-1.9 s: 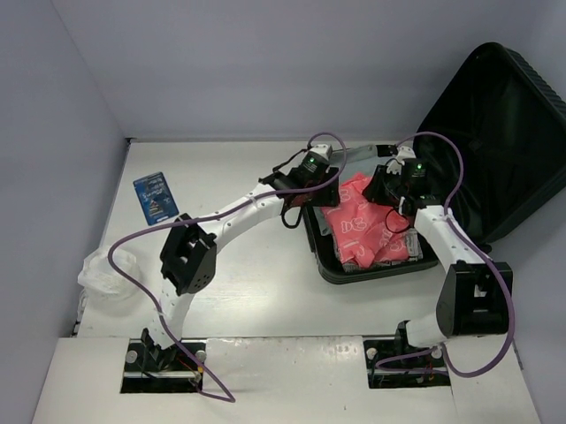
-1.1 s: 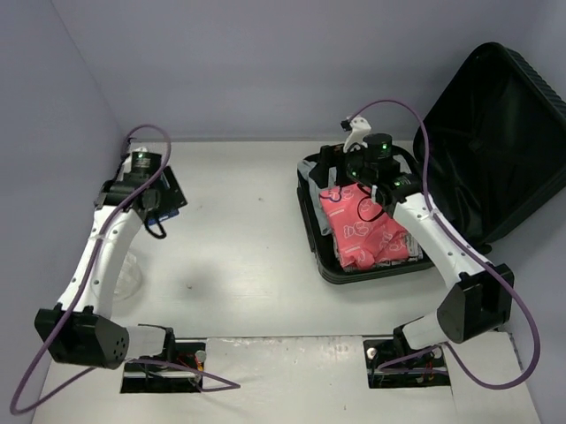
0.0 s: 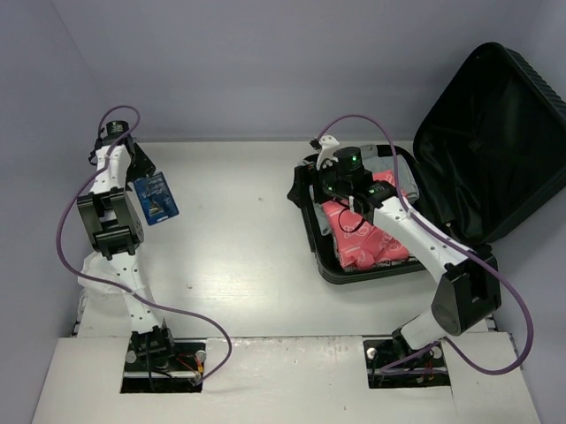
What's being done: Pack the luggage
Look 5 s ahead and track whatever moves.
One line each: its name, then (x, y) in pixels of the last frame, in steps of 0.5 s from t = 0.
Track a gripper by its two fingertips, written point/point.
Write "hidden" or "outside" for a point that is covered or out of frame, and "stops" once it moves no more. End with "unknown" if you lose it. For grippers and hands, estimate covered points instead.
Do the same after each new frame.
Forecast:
blue packaged item: (156, 198) (158, 198) (181, 203) (241, 181) (317, 163) (337, 185) (339, 192) (339, 193) (339, 191) (345, 180) (355, 167)
robot's left gripper: (131, 190)/(149, 179) (144, 196)/(152, 191) (166, 198)/(175, 194) (217, 168)/(228, 165) (306, 149)/(316, 148) (332, 169)/(341, 172) (328, 171)/(350, 179) (261, 139)/(288, 137) (210, 190)/(237, 185) (202, 197)/(229, 192) (194, 199)/(221, 193)
robot's right gripper: (288, 196)/(313, 187) (289, 196)/(313, 187) (306, 193)/(332, 186) (346, 180)/(376, 178) (377, 176)/(408, 180) (374, 180)/(404, 183) (366, 182)/(390, 184) (329, 187)/(355, 179) (339, 192)/(349, 188) (347, 171)/(355, 168) (350, 174)/(358, 171)

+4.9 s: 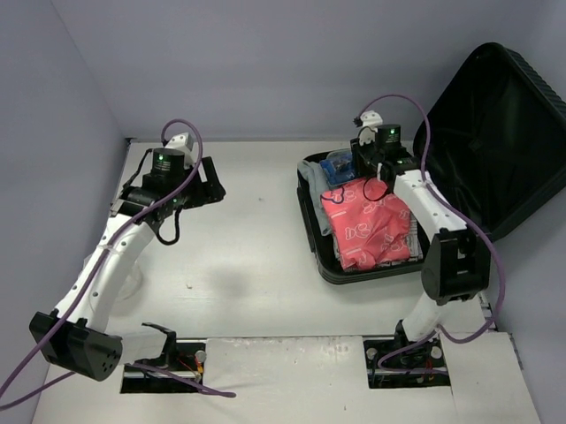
white drawstring bag: (110, 274) (110, 274) (110, 274) (110, 274) (148, 251) (261, 195) (270, 190) (270, 190) (264, 181) (309, 150) (388, 175)
robot's left gripper: (195, 197)/(222, 191) (177, 208)/(206, 200) (113, 244)/(144, 226) (98, 276)/(126, 257) (143, 237)/(146, 235) (222, 226)/(226, 226) (182, 224)/(208, 215) (167, 244)/(192, 234) (162, 244)/(187, 235) (160, 242)/(185, 233) (166, 248)/(190, 237)
robot's right gripper: (354, 165)/(362, 162) (340, 177)/(363, 170) (334, 162)/(366, 151) (319, 181)/(348, 169) (322, 183)/(351, 171) (316, 186)/(345, 174) (275, 185)/(301, 169) (262, 193)/(286, 179) (260, 193)/(262, 191) (295, 151)/(298, 150) (408, 183)/(412, 184)

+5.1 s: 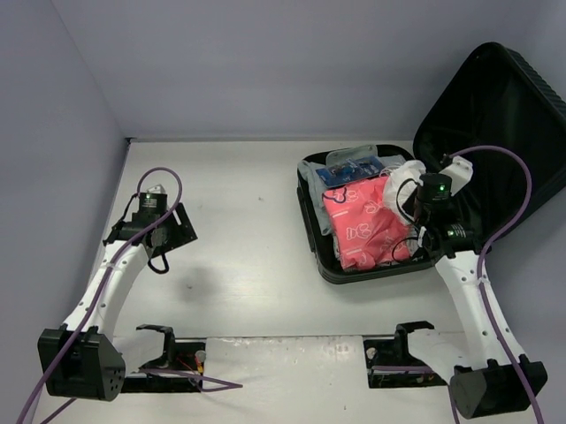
white drawstring bag: (407, 191) (407, 209) (403, 200) (404, 202) (408, 213) (411, 221) (412, 223) (408, 223) (407, 222) (412, 223) (415, 223)
pink patterned garment: (366, 223) (368, 217) (364, 214) stops
robot's right gripper: (414, 196)/(417, 198) (407, 224)/(413, 228) (390, 205)/(413, 221) (387, 200)/(412, 216) (394, 217)/(406, 224) (381, 217)/(393, 222) (416, 192)/(429, 198) (404, 206)/(416, 210) (390, 202)/(404, 208) (407, 191)/(431, 198) (512, 156)/(542, 172)

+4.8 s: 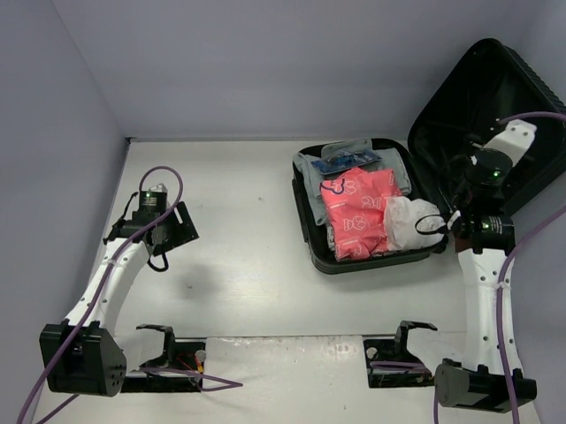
black hard-shell suitcase: (431, 165) (431, 165) (431, 165) (408, 168) (390, 176) (372, 196) (373, 196) (373, 196) (373, 196) (360, 196) (307, 193)
robot's left gripper: (171, 246)/(195, 236) (172, 245)/(195, 235) (172, 244)/(195, 234) (177, 244)/(199, 232) (186, 232)/(207, 219) (208, 228)/(229, 217) (258, 212)/(278, 201) (286, 212)/(299, 205) (294, 210)/(301, 206) (288, 206)/(291, 204) (226, 195)/(229, 193)
robot's right gripper: (472, 159)/(502, 171) (535, 152)/(562, 169) (559, 152)/(563, 154) (470, 174)/(502, 180) (409, 197)/(447, 189) (403, 176)/(440, 170) (417, 152)/(445, 165) (411, 156)/(439, 167) (408, 161)/(436, 172) (407, 162)/(435, 172) (399, 169)/(426, 179)

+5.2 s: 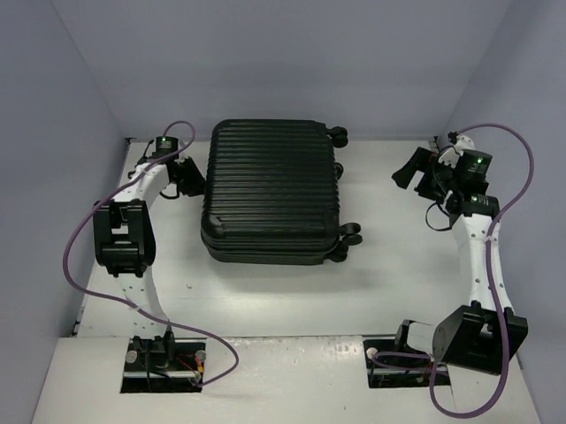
black hard-shell suitcase: (274, 192) (268, 192) (262, 191) (253, 190) (240, 186) stops
robot's left gripper: (207, 191)/(210, 189) (168, 164)/(185, 152) (161, 218)/(179, 206) (166, 227)/(185, 215) (170, 228)/(188, 216) (168, 225)/(186, 213) (163, 224)/(182, 212) (162, 226)/(181, 215) (167, 226)/(187, 216) (192, 229)/(213, 225) (207, 232)/(227, 229)
robot's right gripper: (393, 176)/(420, 185) (356, 214)/(366, 216) (326, 217)/(337, 217) (308, 223)/(320, 222) (279, 225)/(291, 220) (297, 246)/(314, 236) (285, 246)/(299, 232) (280, 244)/(288, 234) (282, 245)/(284, 242) (289, 245)/(290, 244) (282, 250)/(284, 249)

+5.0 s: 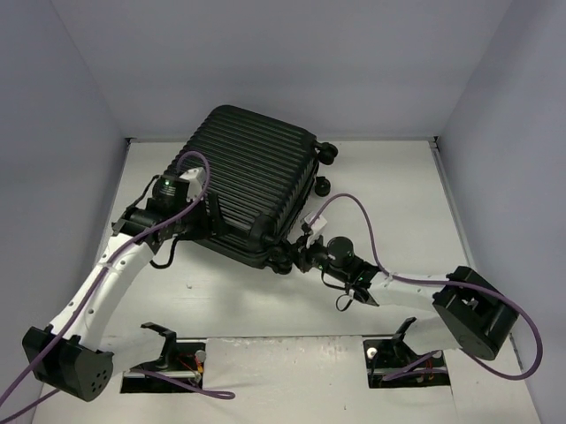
black hard-shell suitcase: (240, 186) (240, 186) (240, 186) (239, 185) (242, 186) (247, 188) (303, 198) (312, 200) stops
robot's left gripper: (207, 232)/(227, 230) (235, 249)/(255, 250) (235, 248)/(255, 248) (160, 205)/(179, 194) (137, 193)/(147, 181) (163, 197)/(169, 191) (224, 232)/(231, 228) (224, 222)/(233, 218) (236, 197)/(242, 194) (243, 196)/(246, 195) (236, 212)/(239, 210)
robot's right gripper: (282, 250)/(284, 249) (266, 265)/(268, 264) (250, 266)/(252, 265) (243, 265)/(245, 264) (240, 266)/(242, 264) (240, 265)/(241, 263) (248, 268)/(249, 266) (267, 270)/(270, 268) (273, 270)/(275, 268) (272, 269)/(274, 268) (281, 265)/(283, 263)

